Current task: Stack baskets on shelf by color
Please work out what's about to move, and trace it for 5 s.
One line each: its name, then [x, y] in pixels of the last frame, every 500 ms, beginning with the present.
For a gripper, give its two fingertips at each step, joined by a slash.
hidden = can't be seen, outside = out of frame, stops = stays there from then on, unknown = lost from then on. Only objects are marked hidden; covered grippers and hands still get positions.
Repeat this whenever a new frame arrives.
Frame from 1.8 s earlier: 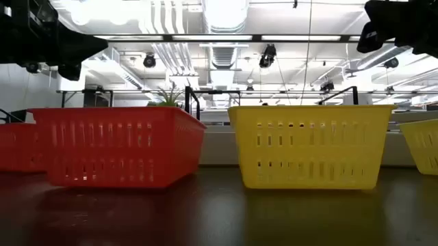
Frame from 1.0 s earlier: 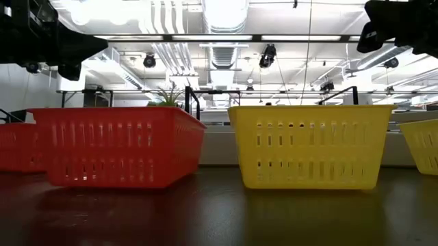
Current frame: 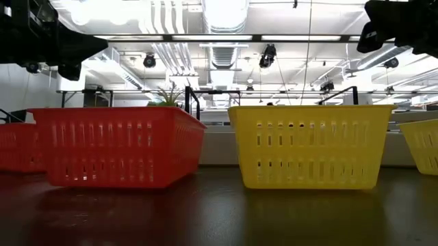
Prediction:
left gripper: [107, 43]/[107, 46] [107, 43]/[107, 46] [107, 43]/[107, 46] [107, 36]/[107, 40] [103, 21]/[104, 24] [106, 25]/[107, 28] [110, 26]/[110, 29] [113, 25]/[114, 29] [117, 25]/[118, 28] [107, 13]/[108, 15] [98, 2]/[98, 3]
right gripper: [365, 5]/[365, 8] [365, 5]/[365, 8] [365, 5]/[365, 8] [366, 5]/[365, 8] [365, 8]/[364, 11] [362, 10]/[362, 13] [346, 7]/[345, 10] [326, 4]/[325, 5] [305, 0]/[305, 0] [292, 0]/[292, 12] [278, 0]/[278, 24]

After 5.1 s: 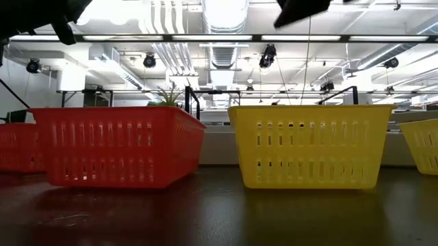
white plastic bin: [223, 148] [223, 148] [223, 148] [223, 148] [223, 148] [227, 116] [250, 75] [260, 86] [263, 97] [255, 108] [248, 119]
right gripper: [276, 0]/[275, 27] [272, 76]/[285, 84] [275, 110]/[291, 112] [272, 129]/[288, 131] [274, 138]/[279, 139] [270, 103]/[273, 107] [279, 63]/[282, 66] [273, 74]/[275, 77] [266, 83]/[267, 86] [258, 90]/[259, 93] [250, 96]/[250, 99]

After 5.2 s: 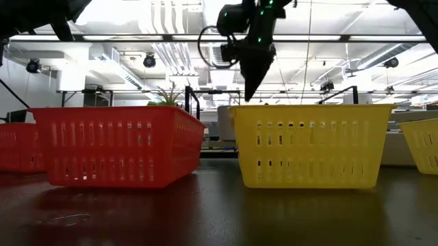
white plastic bin: [245, 124] [245, 124] [245, 124] [238, 124] [222, 124] stops
left gripper: [96, 0]/[96, 0] [96, 0]/[96, 0] [96, 0]/[96, 0] [96, 0]/[97, 0] [98, 0]/[98, 0] [100, 0]/[100, 0] [113, 0]/[114, 0] [133, 0]/[134, 2] [154, 0]/[155, 3] outside outside
right gripper: [246, 99]/[247, 102] [260, 84]/[261, 86] [271, 104]/[273, 106] [264, 123]/[266, 125] [245, 120]/[247, 122] [246, 92]/[247, 94] [238, 58]/[240, 60] [276, 69]/[280, 71] [353, 91]/[358, 92] [345, 75]/[349, 77] [329, 68]/[333, 71]

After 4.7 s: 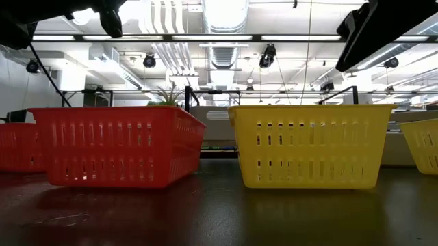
yellow slotted basket: hidden hidden hidden hidden [315, 124] [293, 89] [285, 103] [275, 114] hidden hidden hidden
right gripper: [337, 68]/[341, 71] [324, 68]/[328, 70] [328, 97]/[332, 99] [332, 125]/[336, 128] [332, 125]/[336, 128] [305, 82]/[309, 84] [292, 96]/[295, 98] [279, 107]/[281, 110] [277, 118]/[279, 121] [276, 120]/[279, 124] [276, 108]/[279, 112]

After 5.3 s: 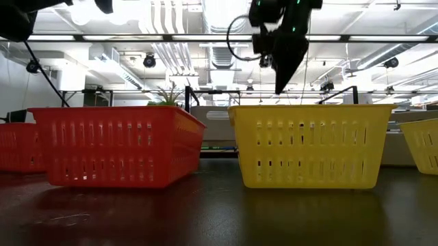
red slotted basket: [38, 147] [38, 147] [38, 147] [38, 147] [38, 147] [38, 147] [38, 147] [38, 147] [41, 144] [59, 127] [93, 92]
left gripper: outside [162, 0]/[162, 0] outside outside outside outside [75, 111]/[84, 110] [76, 130]/[87, 128] [76, 131]/[80, 131] [77, 114]/[81, 112] [91, 77]/[94, 74]
right gripper: [276, 91]/[278, 94] [266, 80]/[271, 83] [253, 82]/[257, 86] [239, 84]/[243, 88] [236, 85]/[240, 89] [237, 86]/[241, 90] [237, 87]/[241, 91] [237, 88]/[241, 92] [234, 85]/[239, 90] [224, 70]/[228, 74] [204, 42]/[207, 47]

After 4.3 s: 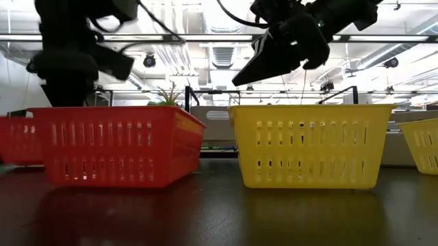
red slotted basket: [45, 141] [79, 106] [113, 71] [145, 44] [167, 46] [200, 42] [247, 44] [280, 70] [310, 92] [319, 113] hidden
left gripper: [72, 128]/[76, 128] [85, 91]/[89, 89] [99, 54]/[102, 51] [109, 25]/[113, 20] outside outside outside outside outside outside outside
right gripper: [232, 81]/[236, 85] [212, 53]/[215, 58] [191, 25]/[195, 31] [179, 5]/[182, 11] [198, 18]/[202, 23] [227, 23]/[230, 27] [259, 33]/[262, 36] [280, 61]/[282, 64] [305, 87]/[307, 89] [315, 109]/[318, 112] [315, 109]/[318, 112]

